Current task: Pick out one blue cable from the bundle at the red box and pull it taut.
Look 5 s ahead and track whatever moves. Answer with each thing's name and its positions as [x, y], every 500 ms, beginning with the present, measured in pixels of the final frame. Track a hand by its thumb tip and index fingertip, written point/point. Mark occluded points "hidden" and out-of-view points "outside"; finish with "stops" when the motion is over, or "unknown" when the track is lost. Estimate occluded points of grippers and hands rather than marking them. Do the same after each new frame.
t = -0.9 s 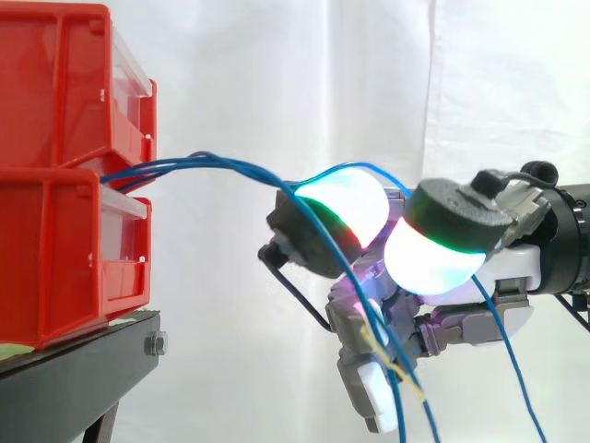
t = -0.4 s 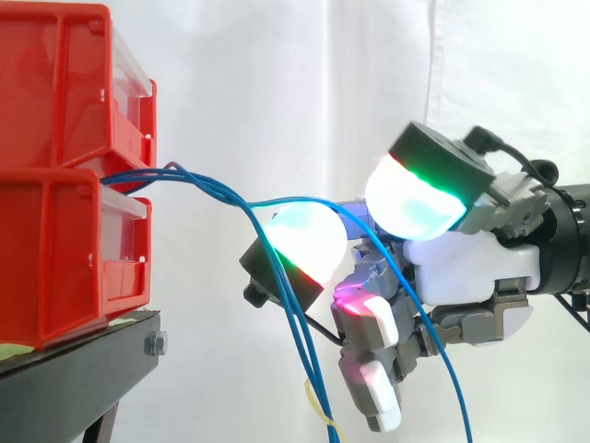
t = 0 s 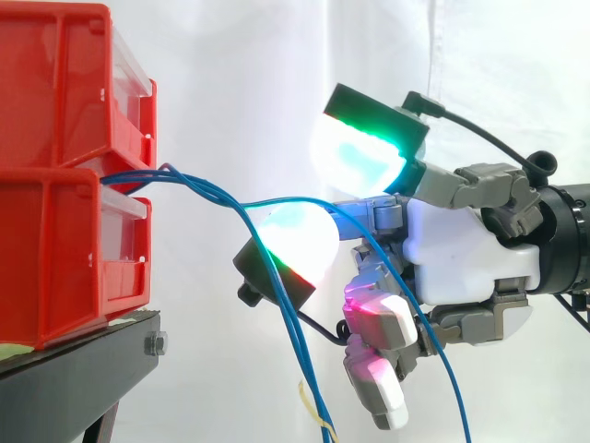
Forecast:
single blue cable: [339, 210] [341, 211] [341, 215] [340, 216] [340, 218] [341, 219] [343, 218] [349, 223] [368, 226] [379, 224] [364, 243]
blue cable bundle with yellow tie: [253, 229] [253, 229] [253, 231] [252, 230] [253, 230] [254, 230] [255, 229] [258, 228] [272, 226] [291, 226] [289, 233]
five-fingered robot hand: [348, 181]/[310, 221] [349, 183]/[314, 222] [343, 186]/[317, 227] [346, 196]/[317, 227] [353, 205]/[318, 228] [357, 210]/[323, 230] [364, 209]/[330, 230] [371, 215]/[338, 234] [385, 217]/[354, 234] [404, 220]/[376, 238] [410, 244]/[381, 260]

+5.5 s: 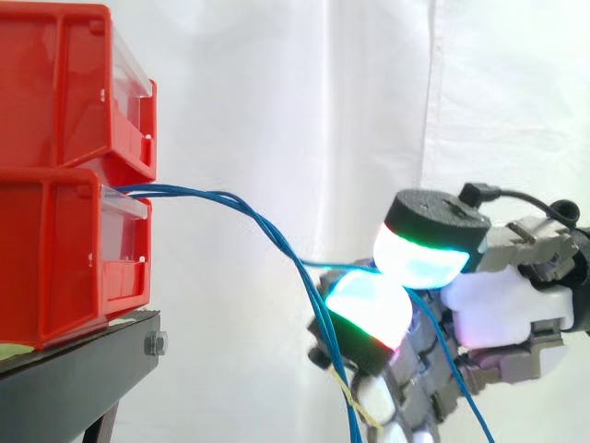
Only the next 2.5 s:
single blue cable: [347, 267] [378, 222] [378, 210] stops
blue cable bundle with yellow tie: [279, 241] [299, 223] [302, 214] stops
five-fingered robot hand: [413, 273]/[381, 287] [415, 229]/[382, 240] [410, 217]/[376, 227] stops

